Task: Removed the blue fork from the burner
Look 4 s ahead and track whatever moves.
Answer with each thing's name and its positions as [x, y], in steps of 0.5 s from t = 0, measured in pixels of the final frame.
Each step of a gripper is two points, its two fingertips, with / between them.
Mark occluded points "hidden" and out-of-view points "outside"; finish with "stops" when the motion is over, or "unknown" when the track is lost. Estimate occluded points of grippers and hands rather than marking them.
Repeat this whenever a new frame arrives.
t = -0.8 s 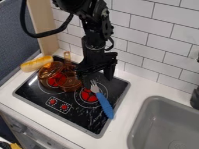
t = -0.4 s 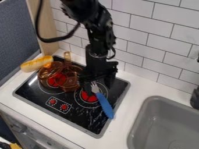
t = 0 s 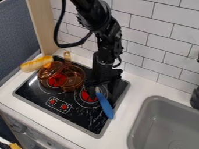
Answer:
blue-handled fork: [103, 100] [104, 100] [105, 99] [106, 99] [122, 97] [130, 100] [129, 106] [128, 109] [128, 109]
black robot gripper: [93, 100]/[113, 95] [95, 100]/[112, 95] [98, 99]/[111, 95] [101, 99]/[110, 95] [117, 96]/[128, 96] [125, 98]/[137, 101] [124, 105]/[135, 109] [120, 107]/[135, 112] [118, 102]/[140, 109]

